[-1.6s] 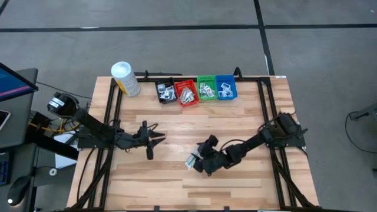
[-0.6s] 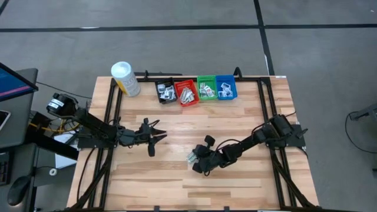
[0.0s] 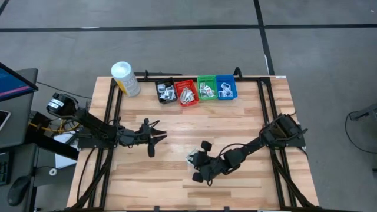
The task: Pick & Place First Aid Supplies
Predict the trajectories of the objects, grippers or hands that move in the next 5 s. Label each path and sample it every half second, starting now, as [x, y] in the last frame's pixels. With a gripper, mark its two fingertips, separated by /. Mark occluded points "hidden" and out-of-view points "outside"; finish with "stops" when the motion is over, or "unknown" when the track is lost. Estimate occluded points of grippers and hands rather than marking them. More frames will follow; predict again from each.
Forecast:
white bandage packet: [193, 155] [192, 156] [191, 156] [190, 156] [186, 154] [183, 148] [181, 147] [181, 147] [180, 148] stops
robot's left gripper: [166, 133]/[167, 136] [166, 133]/[167, 136] [167, 134]/[167, 137] [167, 134]/[167, 137] [167, 144]/[167, 147] [168, 145]/[167, 148] [169, 142]/[168, 146] [179, 145]/[179, 150] [180, 144]/[180, 149] [180, 145]/[180, 147] [180, 146]/[180, 146]
robot's right gripper: [189, 159]/[190, 156] [191, 162]/[194, 153] [192, 162]/[193, 158] [193, 161]/[194, 160] [187, 159]/[187, 159] [183, 150]/[183, 150] [182, 149]/[182, 149] [182, 150]/[182, 150] stops

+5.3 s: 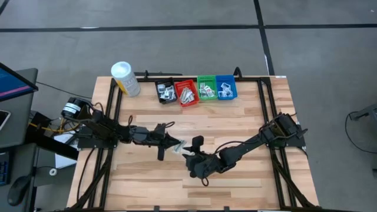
white bandage packet: [179, 146] [180, 118] [182, 105] [186, 100] [190, 95] [192, 93] stops
robot's left gripper: [181, 143]/[181, 143] [181, 116]/[181, 116] [184, 103]/[184, 103] [182, 88]/[182, 88] [185, 91]/[187, 93] [177, 101]/[178, 104] [173, 127]/[173, 130] [172, 139]/[172, 142] stops
robot's right gripper: [183, 154]/[183, 148] [187, 156]/[189, 149] [191, 154]/[193, 150] [190, 154]/[192, 150] [190, 158]/[191, 154] [193, 161]/[194, 157] [192, 162]/[193, 156] [193, 157]/[197, 148] [193, 157]/[196, 150] [195, 154]/[196, 154] [193, 148]/[193, 148]

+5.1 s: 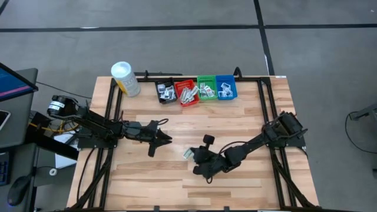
white bandage packet: [188, 153] [181, 148] [182, 145] [183, 143] [184, 143] [184, 142] [185, 123] [185, 96] [187, 85] [184, 90] [184, 90]
robot's left gripper: [172, 139]/[172, 142] [174, 136]/[173, 140] [180, 139]/[180, 143] [181, 141]/[180, 145] [181, 140]/[181, 145] [181, 142]/[181, 142] [180, 128]/[180, 128] [183, 93]/[183, 93] [188, 85]/[188, 85] [184, 85]/[186, 88] [164, 105]/[166, 109]
robot's right gripper: [192, 147]/[192, 147] [184, 142]/[184, 142] [182, 137]/[182, 137] [183, 137]/[183, 137] [181, 137]/[181, 137] [181, 139]/[181, 138] [188, 149]/[191, 142] [199, 156]/[201, 148] stops

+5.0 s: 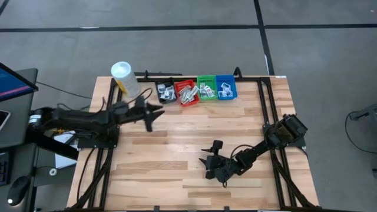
robot's left gripper: [164, 105]/[166, 109] [154, 127]/[154, 132] [152, 131]/[152, 136] [152, 127]/[153, 132] [152, 118]/[153, 123] [152, 118]/[153, 123] [148, 115]/[148, 119] [147, 114]/[147, 118] [146, 108]/[147, 112] stops
robot's right gripper: [199, 157]/[201, 149] [197, 162]/[196, 152] [222, 152]/[218, 144] [233, 145]/[229, 137] [233, 141]/[230, 133] stops

